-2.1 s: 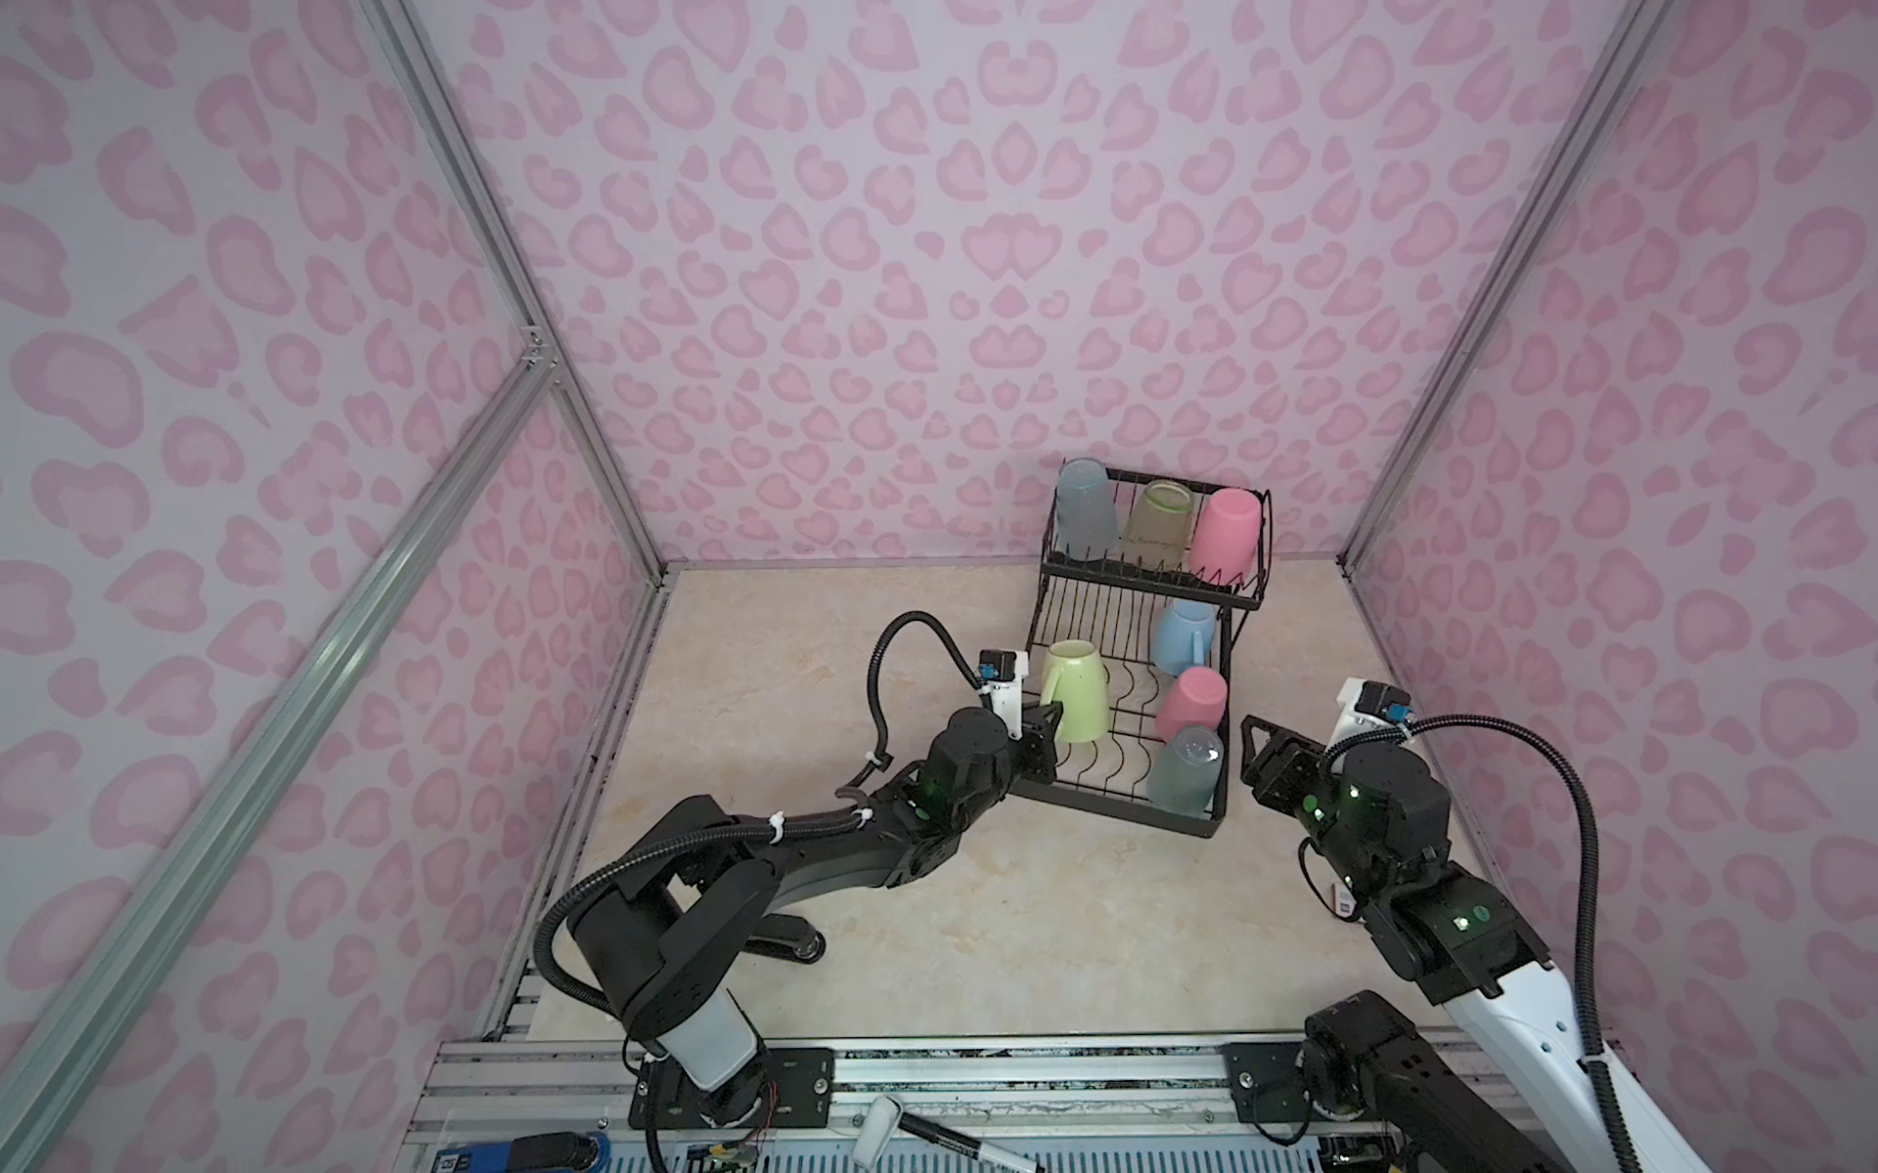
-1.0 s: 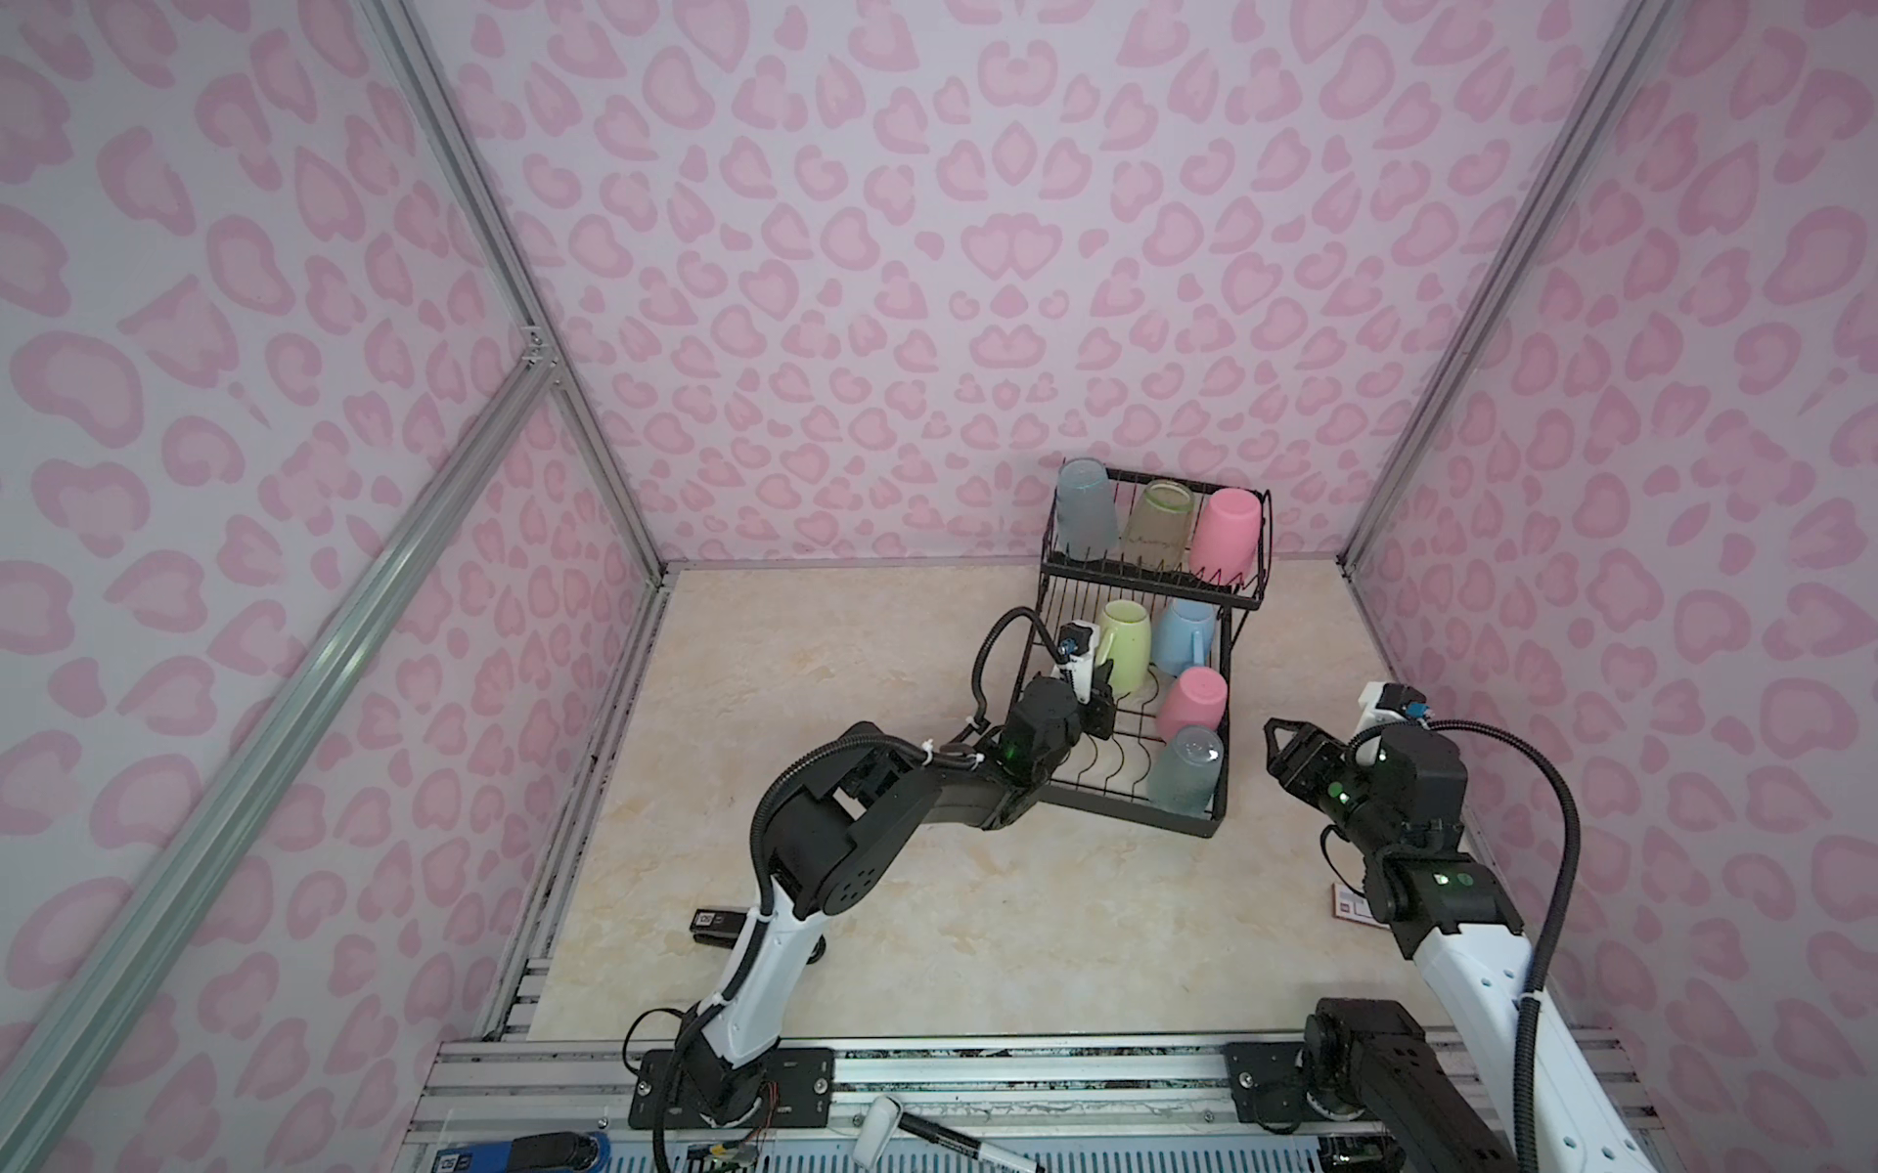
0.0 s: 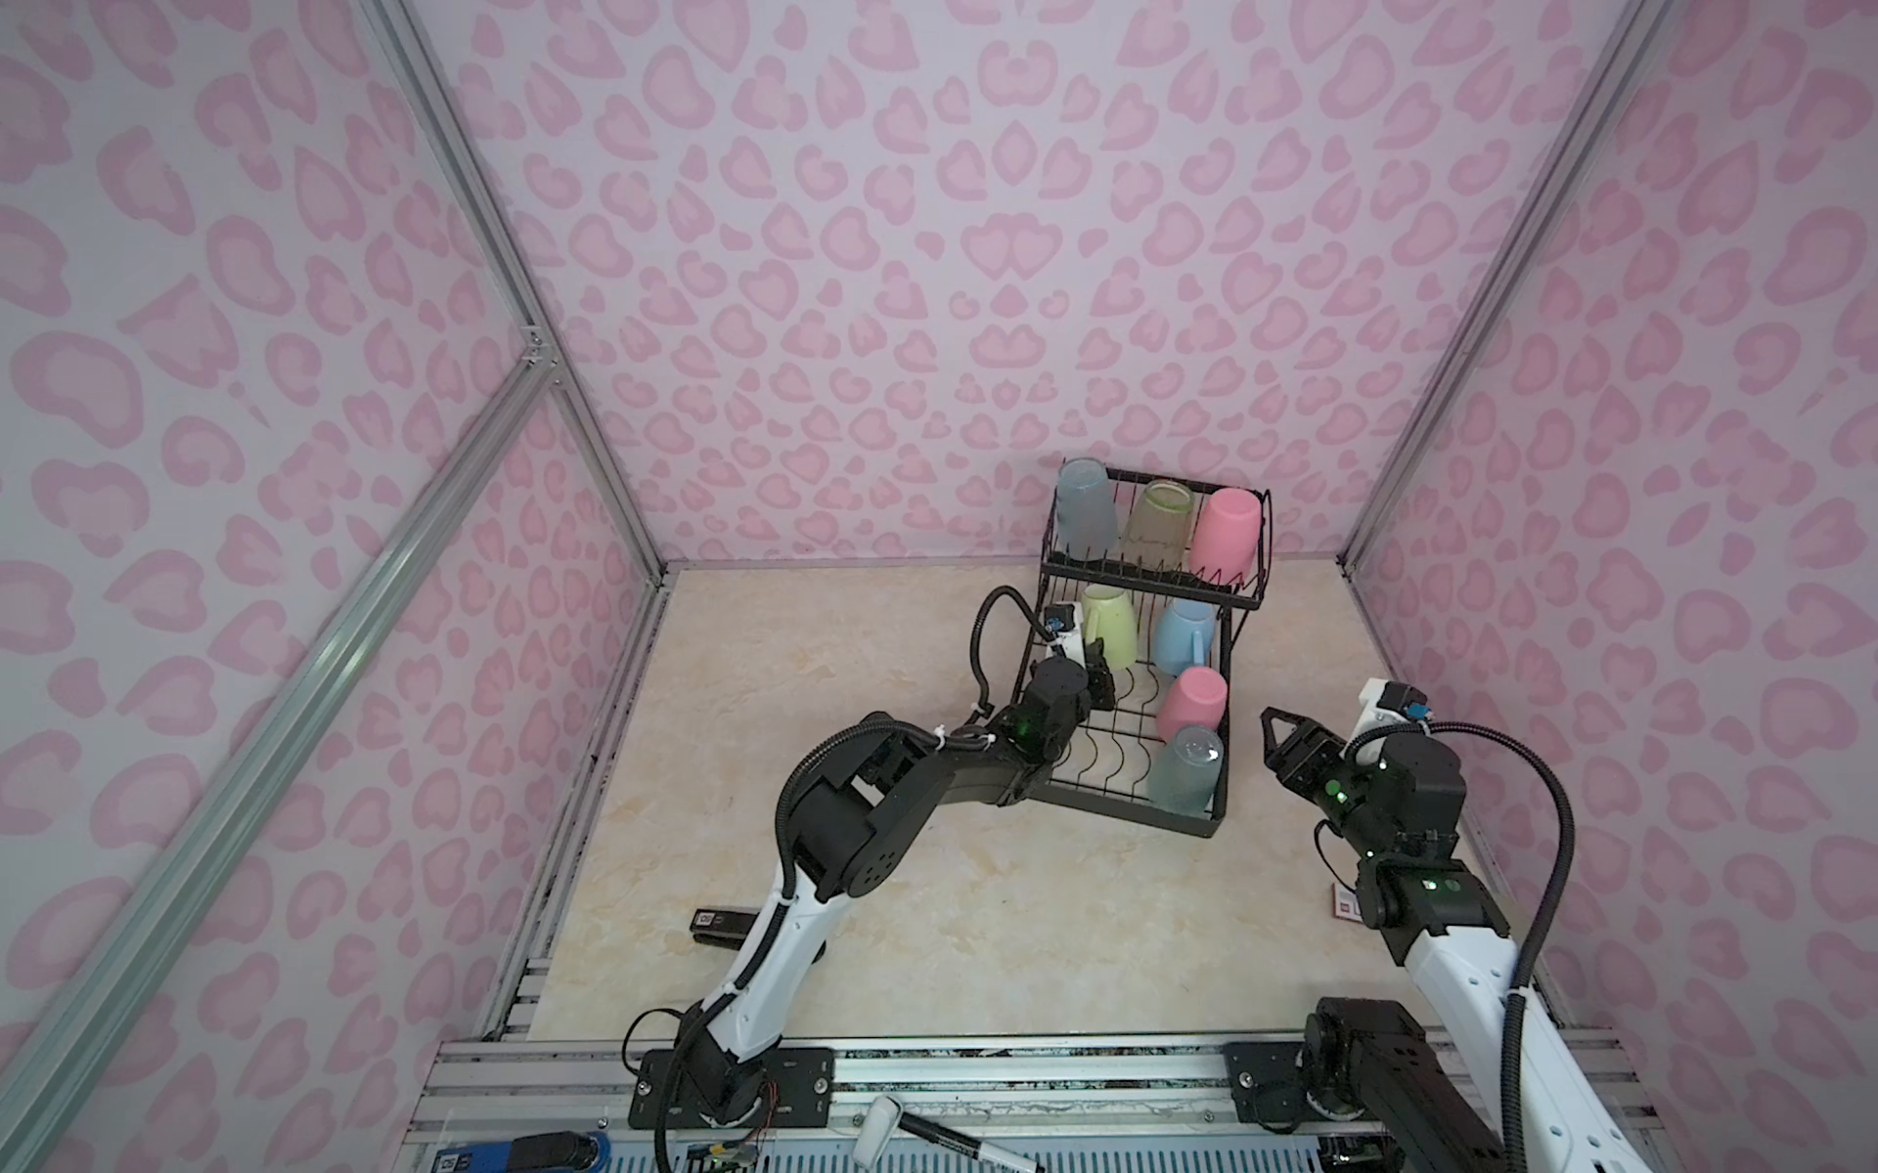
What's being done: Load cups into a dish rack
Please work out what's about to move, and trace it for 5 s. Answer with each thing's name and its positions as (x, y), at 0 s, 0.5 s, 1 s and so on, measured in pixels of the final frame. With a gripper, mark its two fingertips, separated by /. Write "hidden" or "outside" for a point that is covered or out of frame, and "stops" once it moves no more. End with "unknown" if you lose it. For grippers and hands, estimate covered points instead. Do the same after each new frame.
robot's left gripper: (1095, 640)/(1105, 641) (1090, 647)/(1099, 646) (1093, 647)/(1102, 646) (1101, 649)/(1110, 649) (1104, 652)/(1113, 653) (1105, 656)/(1114, 657) (1108, 662)/(1118, 663) (1092, 698)/(1108, 701) (1072, 697)/(1115, 705) stops
robot's right gripper: (1266, 712)/(1301, 733) (1267, 711)/(1301, 733) (1272, 711)/(1306, 733) (1274, 713)/(1308, 735) (1274, 718)/(1307, 740) (1275, 720)/(1309, 742) (1280, 719)/(1316, 744) (1284, 722)/(1322, 752) (1293, 731)/(1335, 768) (1316, 726)/(1367, 773) (1379, 745)/(1435, 799)

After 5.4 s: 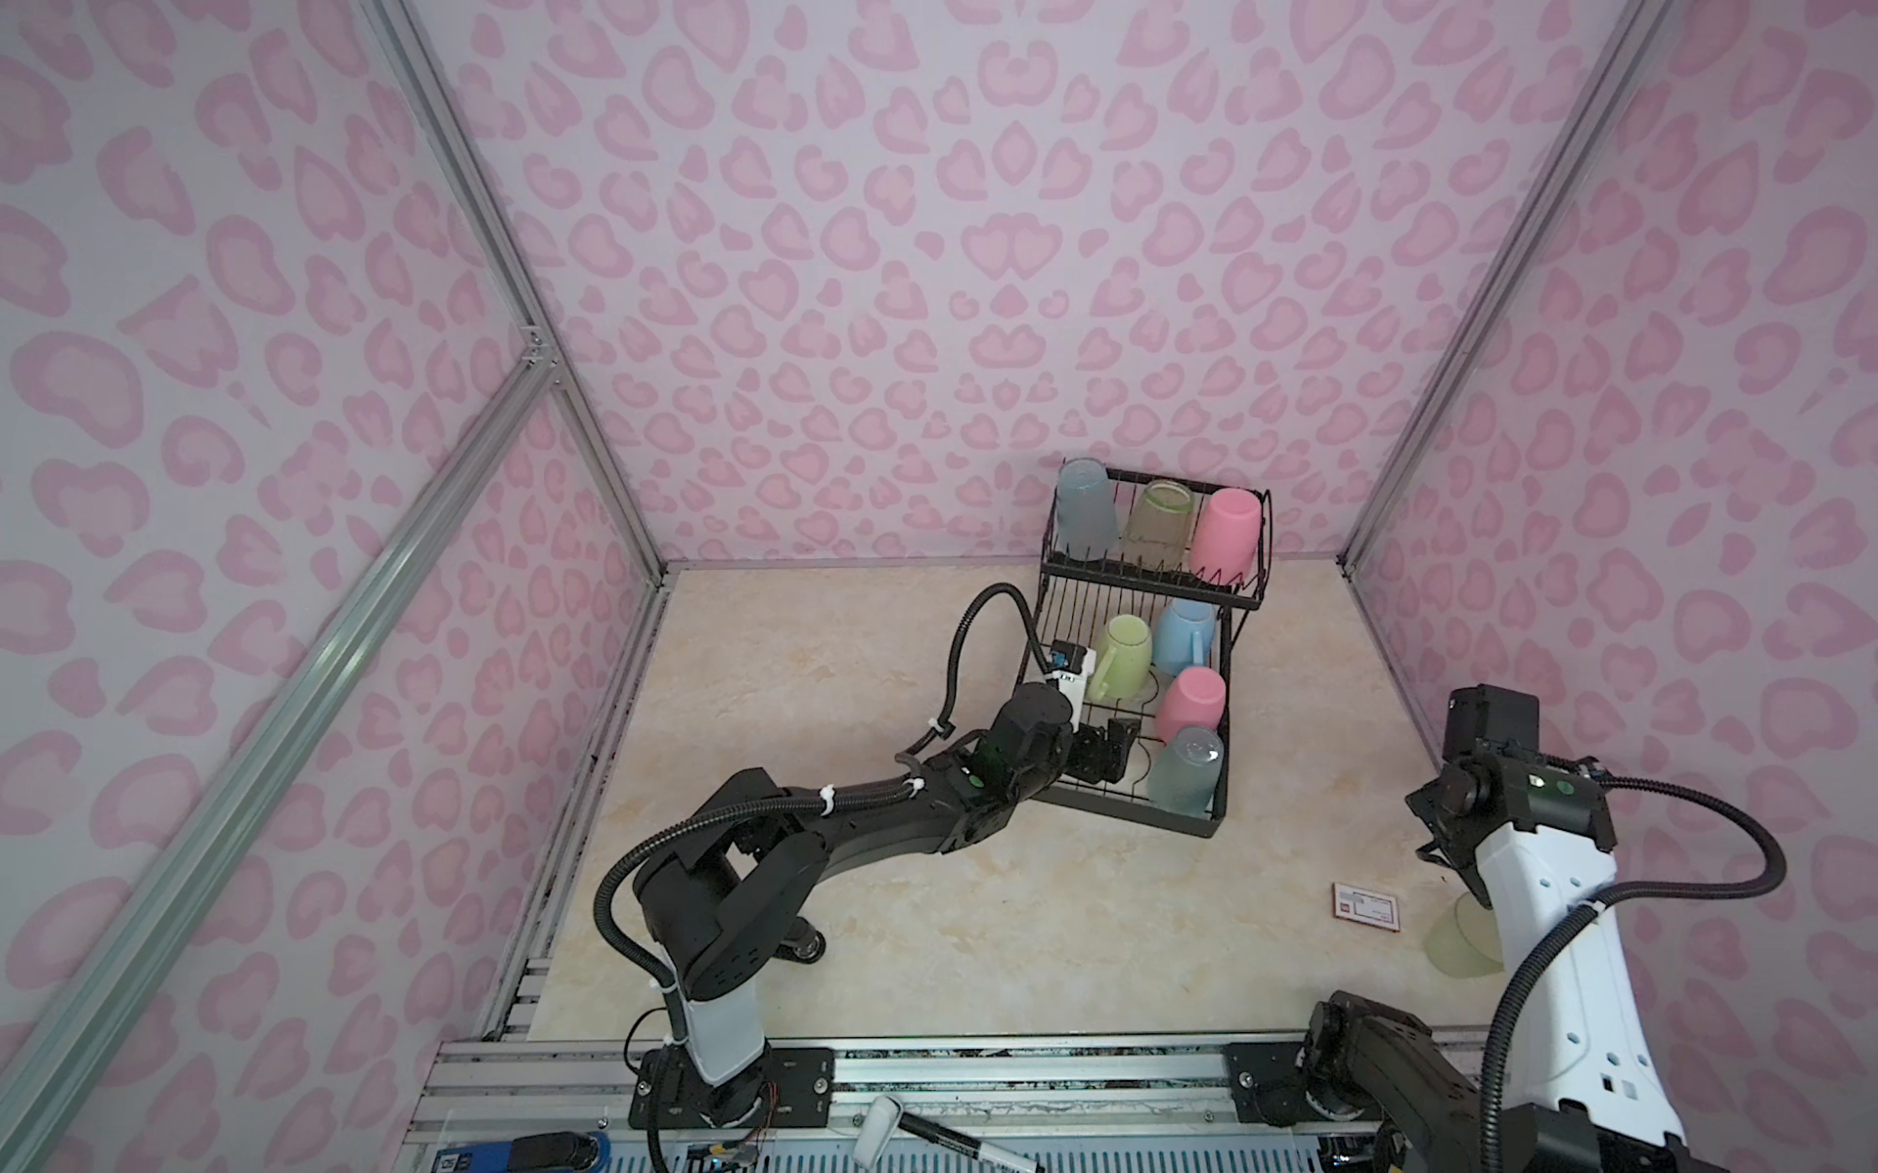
translucent yellow cup: (1467, 935) (1467, 935) (1467, 935) (1467, 935) (1467, 935) (1467, 935) (1463, 921) hidden hidden (1455, 745) (1423, 698)
robot's left gripper: (1078, 706)/(1138, 725) (1102, 717)/(1163, 747) (1109, 722)/(1169, 755) (1114, 732)/(1172, 766) (1117, 737)/(1174, 772) (1119, 739)/(1175, 774) (1120, 737)/(1177, 772) (1113, 732)/(1172, 763) (1090, 735)/(1153, 760) (1064, 725)/(1128, 734) (1023, 700)/(1084, 692)
robot's right gripper: (1452, 817)/(1500, 879) (1454, 873)/(1492, 936) (1453, 862)/(1487, 924) (1463, 873)/(1485, 921) (1474, 883)/(1484, 910) (1478, 897)/(1482, 909) (1483, 892)/(1484, 895) (1459, 856)/(1460, 859) (1449, 816)/(1450, 819) (1460, 763)/(1461, 764) (1418, 694)/(1419, 695)

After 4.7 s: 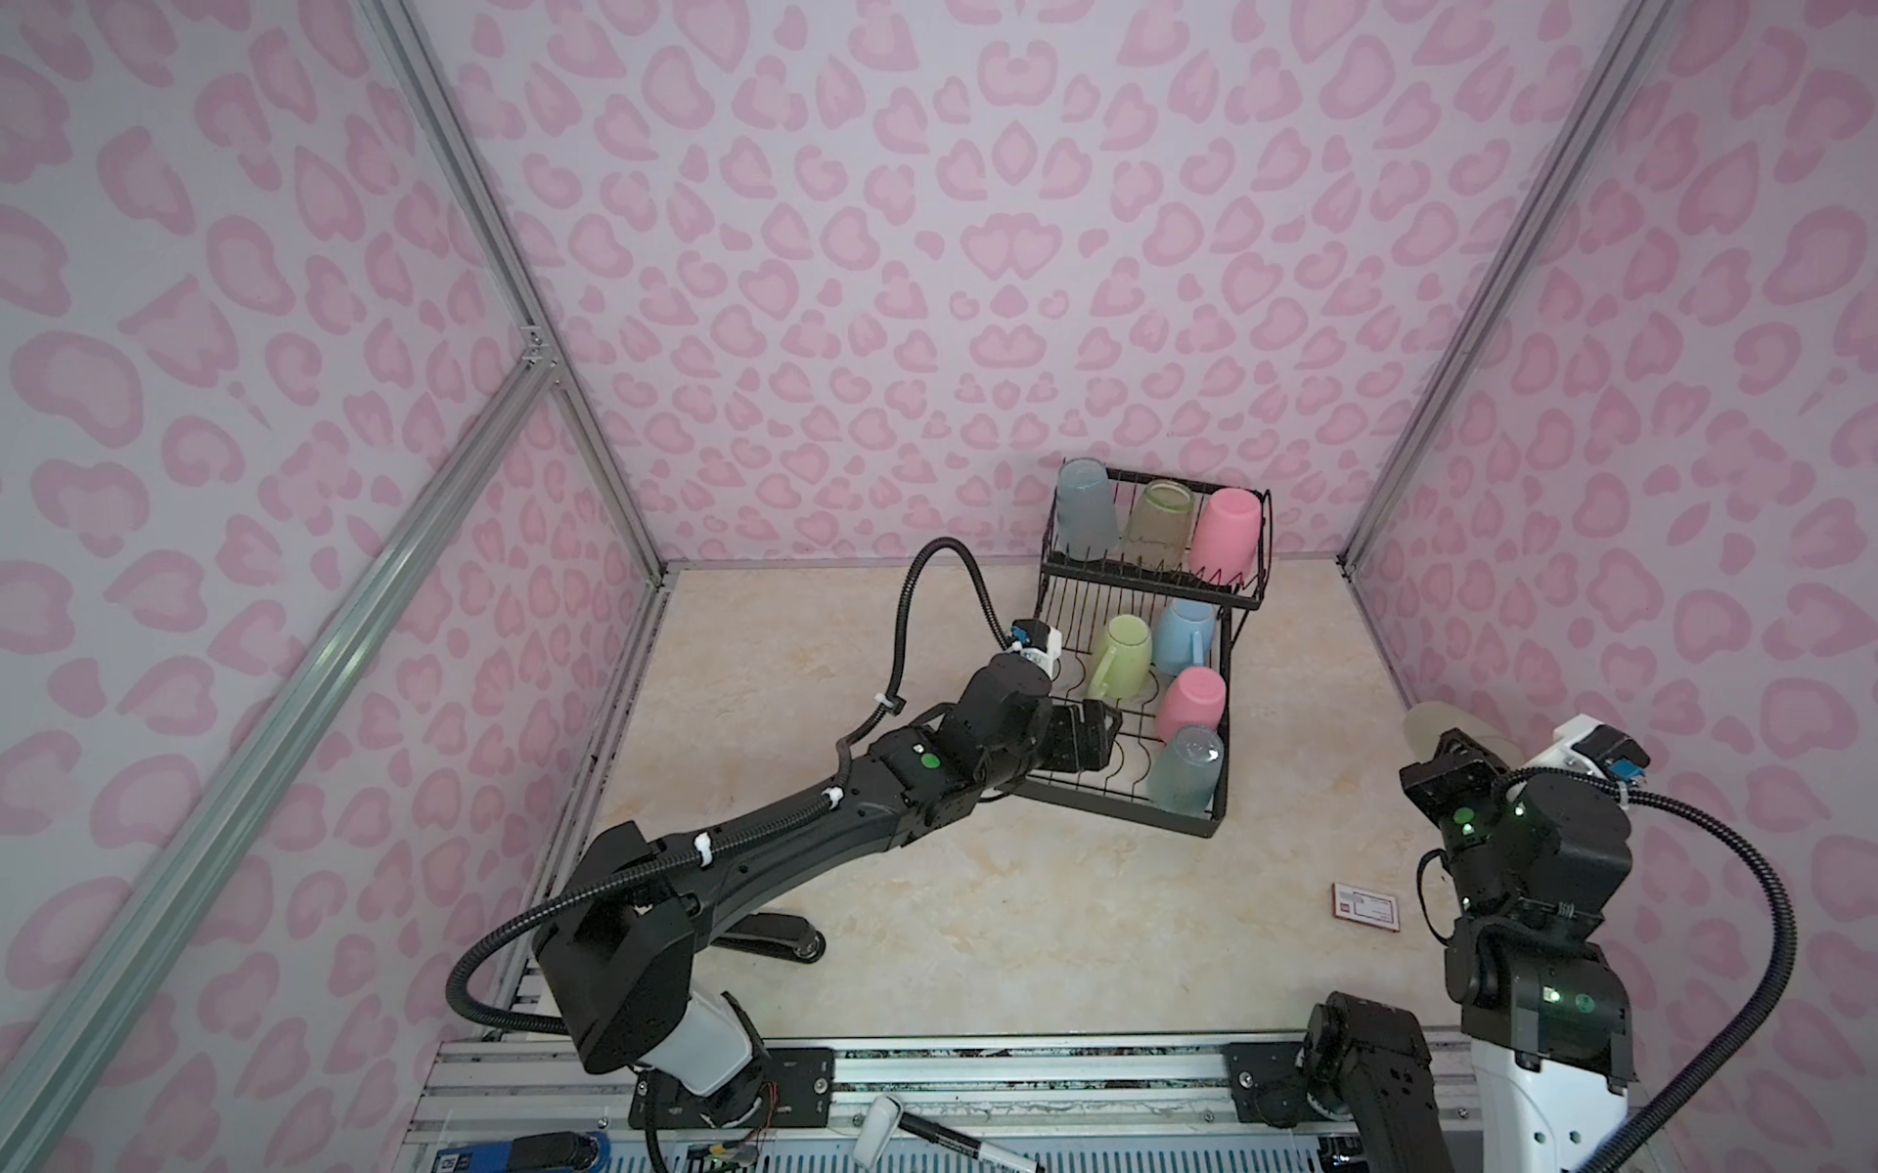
translucent yellow cup: (1455, 745) (1379, 685) (1229, 673) (1090, 676) (1048, 669) (1017, 673) (1012, 674) (994, 686) hidden hidden hidden
robot's left gripper: (1055, 713)/(1119, 716) (1003, 695)/(1060, 680) (962, 699)/(1009, 667) (955, 715)/(980, 662) (997, 706)/(997, 642) (1014, 694)/(1004, 630) (1010, 681)/(1003, 632) (989, 682)/(992, 637) (990, 670)/(1023, 642) (1034, 687)/(1087, 685) (1050, 706)/(1103, 709)
robot's right gripper: (1449, 733)/(1451, 734) (1383, 677)/(1385, 678) (1206, 679)/(1207, 678) (1093, 695)/(1095, 694) (1055, 687)/(1056, 687) (1007, 681)/(1008, 680) (1001, 685)/(1002, 684) (1022, 684)/(1045, 676) (1184, 691)/(1213, 696) (1270, 731)/(1299, 745) (1261, 742)/(1288, 755)

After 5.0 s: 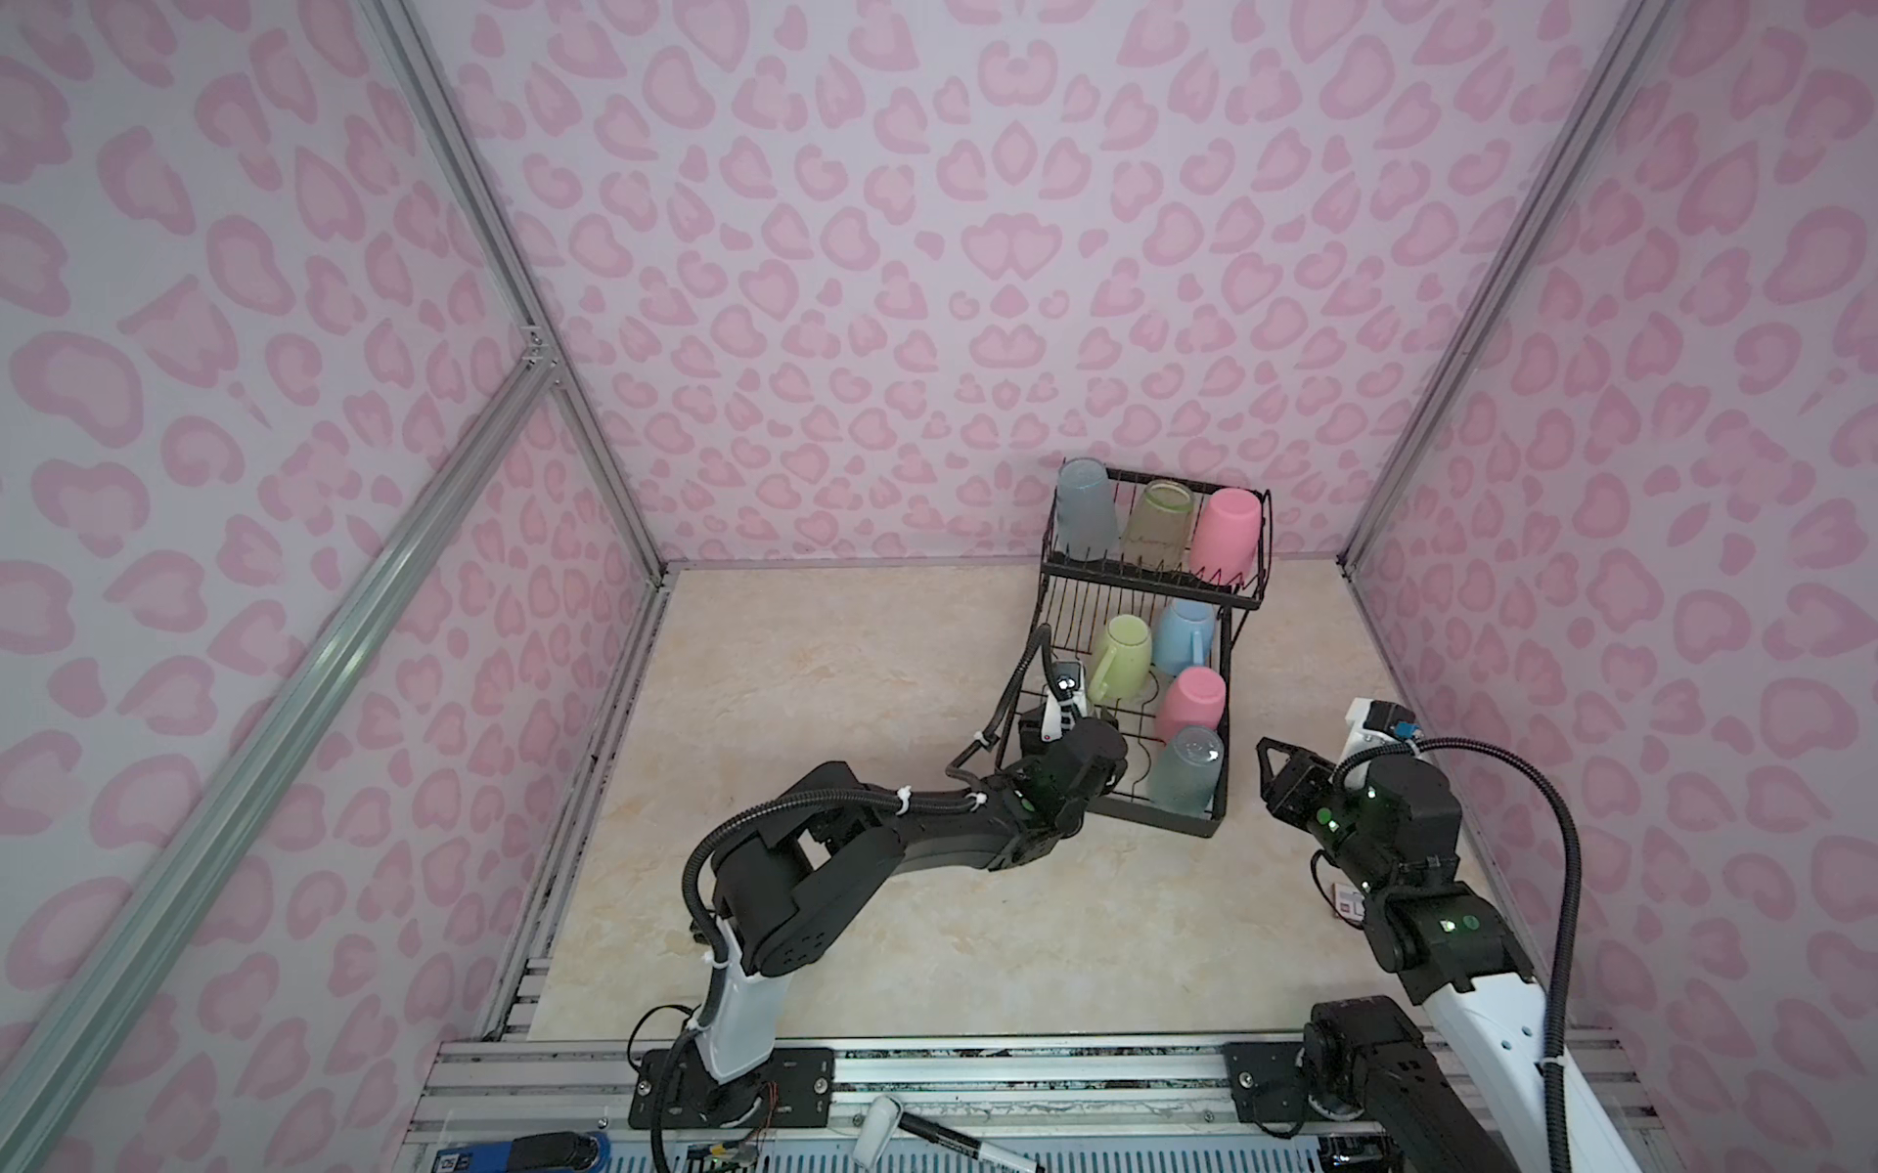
robot's left gripper: (1050, 706)/(1103, 709) (1058, 716)/(1109, 719) (1060, 711)/(1111, 715) (1058, 712)/(1118, 718) (1060, 701)/(1129, 712) (1022, 659)/(1102, 667) (863, 630)/(944, 615) (646, 688)/(717, 639) (646, 752)/(715, 713) (691, 733)/(762, 711) (710, 728)/(782, 715)
robot's right gripper: (1261, 742)/(1288, 755) (1265, 744)/(1292, 758) (1267, 740)/(1293, 754) (1268, 738)/(1294, 752) (1267, 732)/(1298, 748) (1267, 710)/(1329, 740) (1286, 699)/(1357, 731) (1293, 703)/(1369, 733) (1288, 713)/(1364, 741) (1273, 725)/(1349, 746) (1250, 700)/(1326, 713)

